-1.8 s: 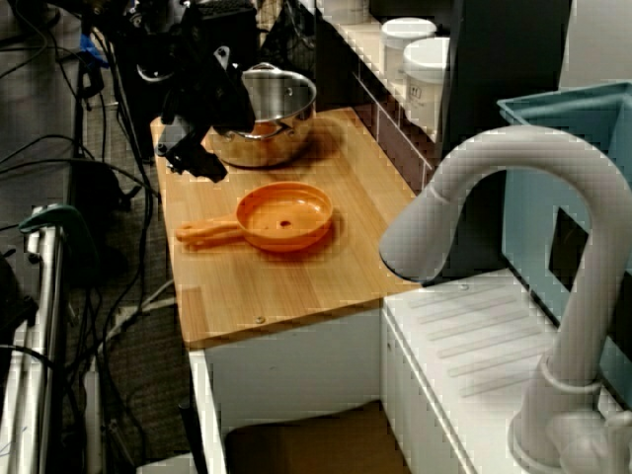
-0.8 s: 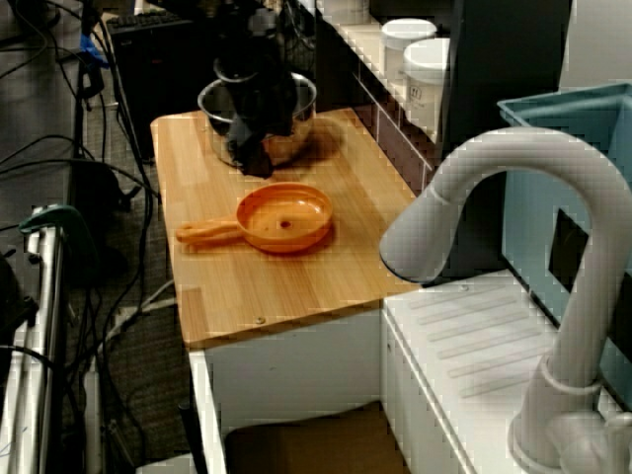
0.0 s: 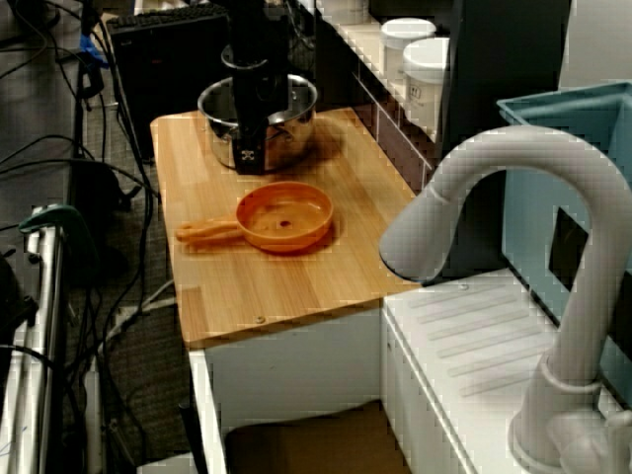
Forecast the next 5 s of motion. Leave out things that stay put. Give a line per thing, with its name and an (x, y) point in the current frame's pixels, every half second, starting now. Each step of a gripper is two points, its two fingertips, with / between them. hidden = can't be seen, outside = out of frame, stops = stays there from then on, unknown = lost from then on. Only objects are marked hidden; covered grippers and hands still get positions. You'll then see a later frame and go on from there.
steel pot: (258, 120) (258, 125) (259, 127) (259, 127) (259, 127) (258, 127) (256, 124) (250, 113) (247, 107) stops
black robot gripper: (251, 172)/(267, 128) (257, 171)/(270, 128) (261, 179)/(272, 134) (266, 199)/(278, 153) (271, 215)/(284, 169) (267, 214)/(283, 167) (266, 198)/(280, 154) (259, 170)/(271, 128) (257, 157)/(266, 116) (271, 171)/(279, 129) (286, 193)/(295, 149)

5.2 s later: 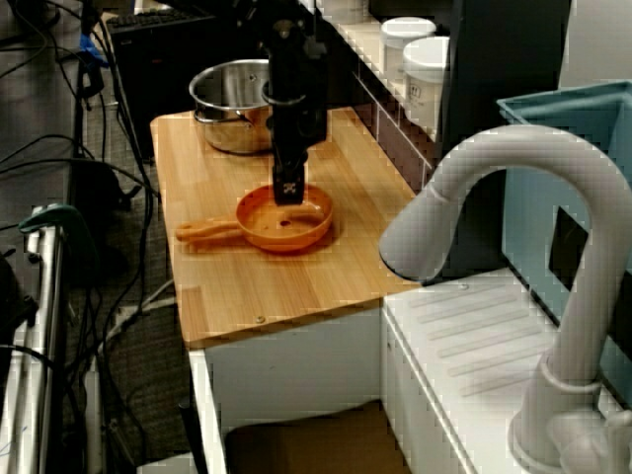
orange frying pan: (273, 219) (273, 219) (274, 218) (255, 202) (237, 185) (231, 156) (233, 118) (233, 78) (227, 31) (224, 39) (229, 91)
black robot gripper: (289, 203)/(299, 160) (286, 218)/(298, 175) (289, 207)/(293, 196) (277, 187)/(281, 177) (264, 167)/(268, 158) (260, 138)/(264, 129) (263, 102)/(267, 93) (265, 74)/(269, 65) outside outside (260, 76)/(264, 68)

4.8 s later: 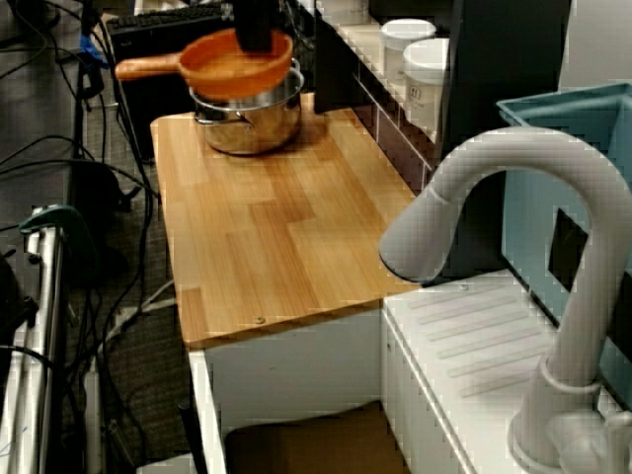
orange frying pan: (223, 65) (237, 129) (238, 183) (232, 201) (245, 207) (271, 212) (284, 214) (287, 219) stops
black robot gripper: (255, 51)/(259, 43) (268, 113)/(272, 105) (272, 165)/(278, 158) (272, 186)/(282, 179) (289, 197)/(301, 190) (312, 206)/(329, 198) (303, 209)/(339, 191) (291, 208)/(338, 186) (264, 186)/(312, 162) (235, 190)/(284, 164) (216, 207)/(266, 180)

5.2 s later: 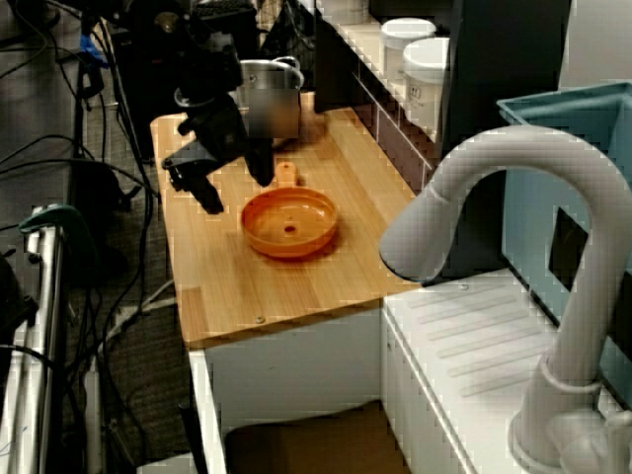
orange frying pan: (289, 218) (289, 218) (289, 218) (287, 212) (280, 189) (280, 148) (278, 113) (274, 85) (272, 77) (268, 84) (262, 88)
black robot gripper: (216, 212)/(266, 184) (227, 232)/(276, 205) (231, 245)/(270, 224) (238, 238)/(259, 228) (240, 217)/(254, 207) (239, 178)/(253, 168) (234, 143)/(248, 131) (225, 115)/(240, 103) (219, 110)/(235, 95) (213, 113)/(229, 98) (206, 110)/(222, 96)

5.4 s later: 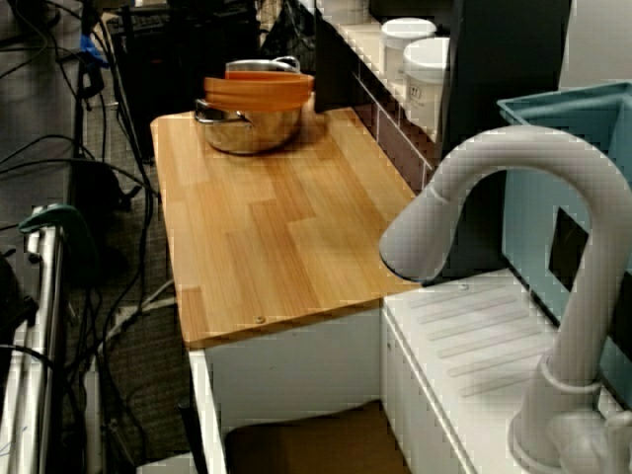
orange frying pan: (258, 92) (261, 121) (265, 149) (263, 179) (272, 198) (270, 210) (270, 215) stops
black robot gripper: (200, 107)/(215, 94) (209, 143)/(224, 131) (217, 179)/(232, 169) (217, 211)/(232, 201) (228, 231)/(244, 221) (227, 237)/(246, 226) (215, 221)/(250, 202) (204, 206)/(249, 180) (196, 196)/(230, 164) (185, 206)/(213, 172) (183, 222)/(208, 187)

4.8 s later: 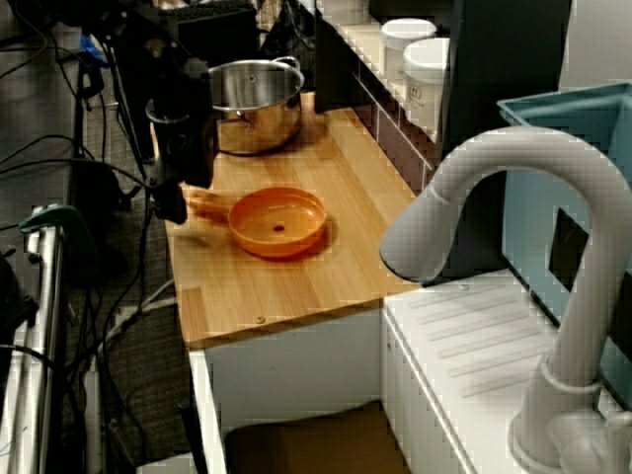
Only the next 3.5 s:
black robot gripper: (178, 221)/(203, 187) (188, 222)/(213, 187) (192, 219)/(217, 185) (199, 216)/(220, 188) (209, 211)/(222, 195) (209, 207)/(219, 194) (201, 212)/(218, 188) (195, 215)/(217, 183)

